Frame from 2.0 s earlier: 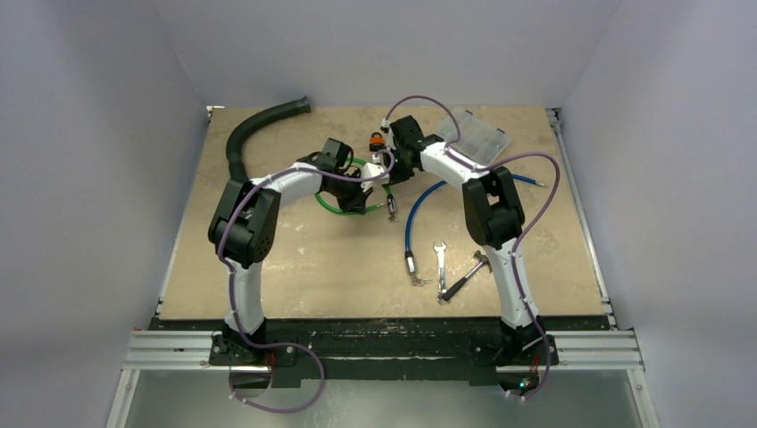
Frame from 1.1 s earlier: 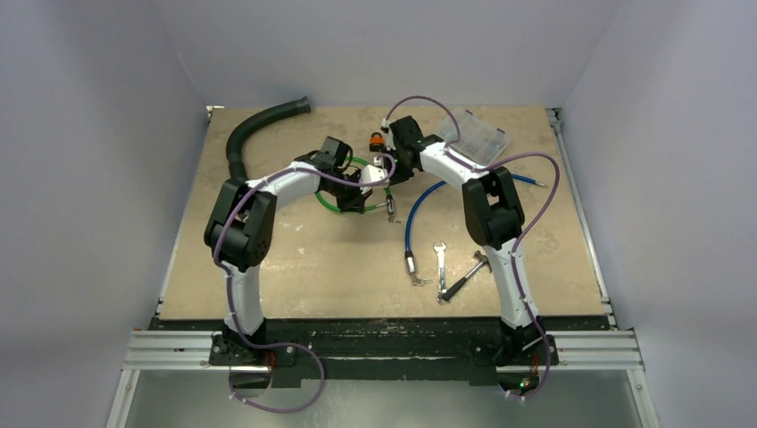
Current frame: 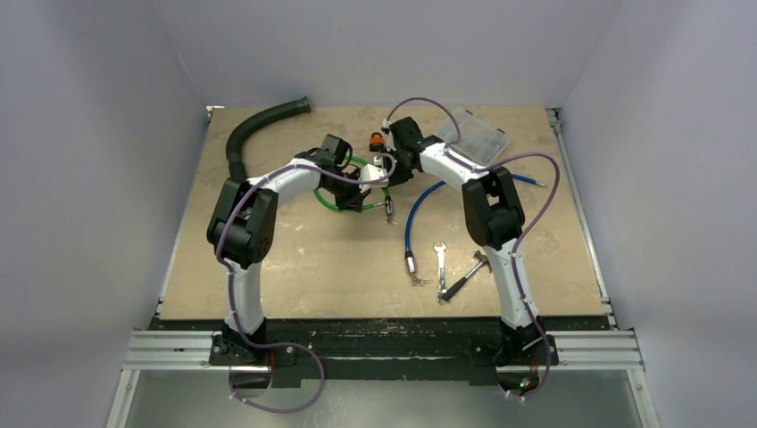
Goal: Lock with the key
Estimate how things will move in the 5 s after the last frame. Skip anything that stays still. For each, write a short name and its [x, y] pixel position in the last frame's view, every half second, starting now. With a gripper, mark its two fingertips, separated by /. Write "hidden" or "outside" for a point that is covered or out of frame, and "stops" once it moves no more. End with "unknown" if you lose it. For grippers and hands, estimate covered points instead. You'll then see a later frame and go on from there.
silver keys of green lock: [392, 221] [392, 222] [391, 223] [391, 225] [390, 214] [396, 207] [407, 200] [412, 188] [408, 185] [403, 188] [399, 192]
robot's left gripper: [362, 207]/[362, 209] [363, 209]/[363, 211] [365, 210]/[365, 212] [367, 214]/[367, 216] [358, 188]/[358, 190] [354, 206]/[353, 208] [347, 218]/[342, 231] [358, 154]/[357, 182] [379, 138]/[378, 164] [379, 145]/[379, 149] [375, 150]/[374, 154]
robot's right gripper: [384, 187]/[384, 187] [383, 187]/[384, 187] [384, 189]/[384, 189] [383, 194]/[392, 195] [380, 198]/[395, 200] [389, 194]/[404, 195] [406, 192]/[407, 192] [416, 183]/[416, 183] [408, 180]/[408, 179] [397, 183]/[408, 174] [401, 179]/[414, 164]

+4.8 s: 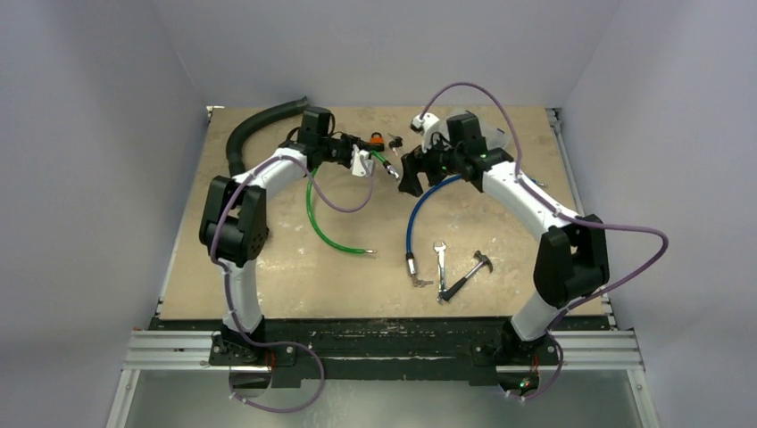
green cable lock: [347, 193] [347, 196] [347, 197] [348, 195] [351, 197] [351, 197] [352, 197] [355, 191] [358, 184] stops
silver keys of green lock: [401, 186] [397, 200] [399, 195] [403, 187] [406, 186] [407, 190] [407, 193] [406, 197] stops
robot's left gripper: [375, 148]/[375, 152] [377, 153]/[376, 157] [378, 147]/[377, 152] [376, 143]/[375, 148] [342, 164]/[338, 188] [344, 254]/[330, 271] [354, 248]/[346, 261] [357, 251]/[357, 253] [368, 207]/[369, 209] [376, 197]/[377, 199] [374, 205]/[375, 207]
robot's right gripper: [399, 187]/[420, 170] [388, 185]/[395, 180] [386, 195]/[388, 195] [392, 185]/[396, 183] [396, 184]/[400, 183] [395, 190]/[399, 189] [395, 193]/[399, 192] [395, 196]/[399, 195] stops

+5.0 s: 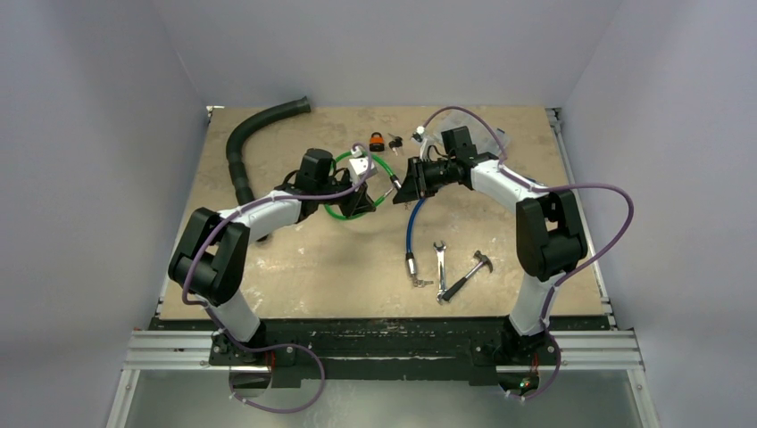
green cable lock: [360, 184] [360, 185] [360, 185] [360, 186] [361, 186] [361, 185] [363, 178] [366, 163] [361, 169] [356, 179] [353, 186]
silver keys of green lock: [405, 201] [404, 202] [404, 204] [403, 203] [403, 202] [403, 201] [404, 191] [402, 177] [398, 183] [394, 193] [394, 197]
robot's left gripper: [374, 205]/[375, 207] [375, 205]/[376, 207] [376, 205]/[377, 207] [379, 204]/[380, 206] [380, 202]/[381, 203] [381, 202]/[382, 203] [388, 189]/[389, 190] [389, 175]/[391, 177] [383, 187]/[385, 188] [379, 180]/[389, 191] [370, 178]/[388, 199]
robot's right gripper: [394, 201]/[397, 201] [394, 201]/[397, 201] [392, 206]/[395, 205] [393, 204]/[397, 202] [395, 205]/[398, 202] [393, 208]/[396, 205] [397, 191]/[401, 188] [397, 176]/[401, 172] [391, 187]/[395, 182] [387, 196]/[392, 191] [387, 203]/[392, 198]

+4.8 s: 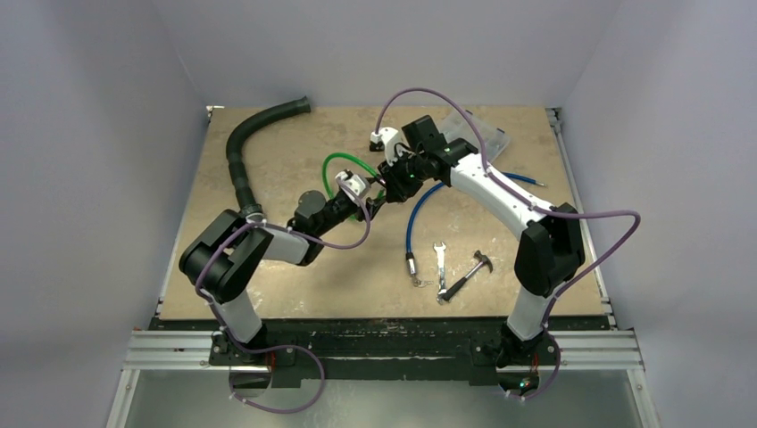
green cable lock: [354, 184] [353, 189] [353, 191] [354, 192] [353, 193] [352, 194] [351, 197] stops
robot's left gripper: [376, 179]/[389, 195] [365, 174]/[382, 203] [357, 154]/[365, 186] [359, 172]/[362, 195] [367, 159]/[364, 180] [382, 177]/[375, 194] [383, 182]/[381, 188] stops
robot's right gripper: [387, 199]/[392, 195] [387, 202]/[392, 198] [385, 202]/[390, 198] [387, 202]/[391, 200] [385, 206]/[389, 203] [385, 206]/[389, 204] [384, 207]/[388, 204] [386, 207]/[399, 200] [396, 202]/[404, 200] [394, 203]/[400, 204] [401, 196]/[409, 198]

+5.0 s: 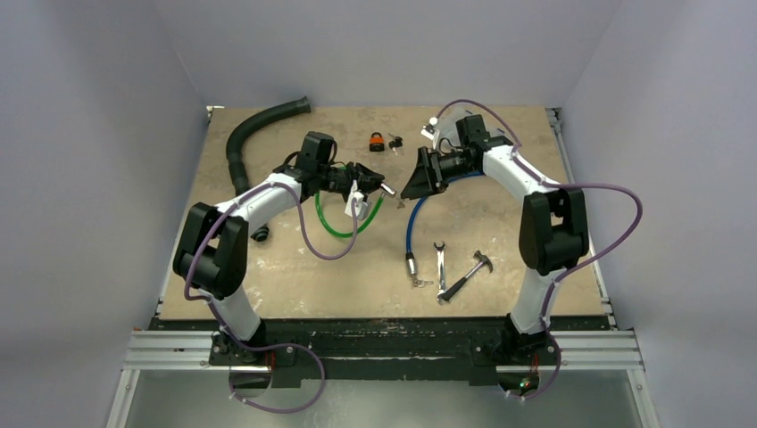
green cable lock: [351, 202] [351, 202] [351, 201] [350, 203] [345, 206] [339, 215] [328, 231] [317, 246] [310, 257] stops
silver keys of green lock: [400, 203] [399, 201] [398, 199] [398, 198] [404, 199] [402, 201] [398, 208] [394, 215] [390, 226] [387, 245] [383, 264]
robot's left gripper: [383, 179]/[381, 185] [383, 178]/[381, 184] [383, 179]/[381, 185] [382, 178]/[380, 184] [378, 176]/[376, 182] [370, 189]/[368, 195] [358, 216]/[355, 221] [356, 246]/[352, 250] [355, 263]/[349, 268] [366, 224]/[345, 247] [288, 152]/[309, 183]
robot's right gripper: [401, 195]/[409, 197] [395, 201]/[398, 203] [397, 200]/[399, 200] [396, 197]/[399, 194] [400, 196]/[403, 191] [400, 197]/[404, 193] [390, 208]/[393, 205] [389, 210]/[392, 207] [385, 225]/[388, 221] [389, 242]/[390, 238] [382, 266]/[382, 260]

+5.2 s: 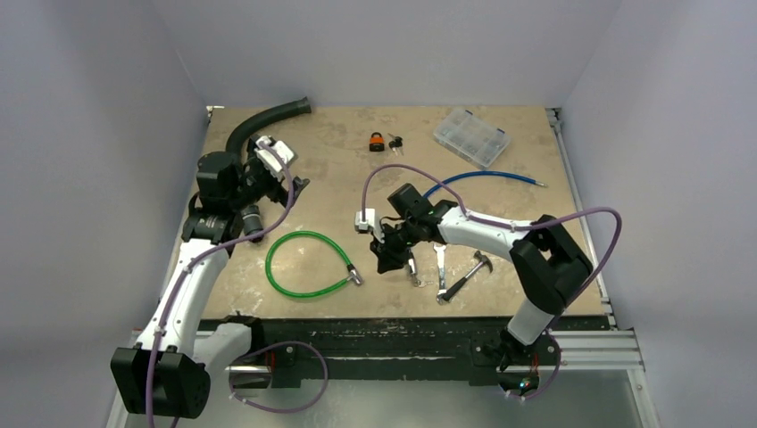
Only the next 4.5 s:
blue cable lock: [453, 206] [453, 206] [453, 206] [452, 205] [451, 205] [449, 204] [451, 203] [461, 183] [472, 159] [464, 139]
silver keys of blue lock: [421, 281] [421, 281] [421, 281] [419, 281] [416, 280] [414, 280] [422, 280] [441, 260] [462, 235] [458, 224]
robot's left gripper: [282, 153]/[308, 179] [283, 154]/[310, 175] [282, 153]/[310, 174] [280, 147]/[309, 168] [279, 149]/[308, 170] [278, 151]/[308, 173] [278, 150]/[307, 173] [290, 154]/[316, 178] [325, 142]/[342, 175] [338, 111]/[353, 148]
robot's right gripper: [378, 270]/[379, 265] [375, 280]/[376, 271] [382, 237]/[390, 225] [408, 233]/[422, 229] [403, 230]/[418, 228] [397, 226]/[410, 226] [410, 226]/[411, 226] [431, 188]/[432, 188] [458, 165]/[459, 165] [460, 144]/[461, 143]

